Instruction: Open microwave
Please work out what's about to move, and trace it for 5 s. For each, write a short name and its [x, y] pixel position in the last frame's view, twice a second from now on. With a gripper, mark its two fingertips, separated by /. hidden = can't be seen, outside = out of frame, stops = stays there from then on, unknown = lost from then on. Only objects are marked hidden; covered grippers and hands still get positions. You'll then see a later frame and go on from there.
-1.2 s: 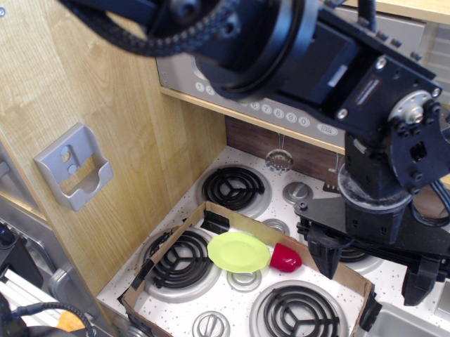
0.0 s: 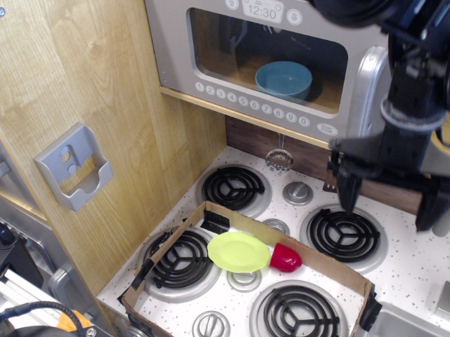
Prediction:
grey microwave door: [274, 60] [274, 60] [274, 60] [274, 60] [274, 60] [272, 62] [270, 65] [268, 68] stops
black robot gripper: [348, 211]/[422, 230] [334, 173]/[402, 190] [320, 135]/[383, 151] [323, 115]/[378, 129] [337, 107]/[385, 119] [342, 136]/[369, 143] [374, 181]/[400, 194] [405, 226]/[431, 244] [430, 225]/[449, 245] [437, 163]/[449, 183] [419, 135]/[449, 159]

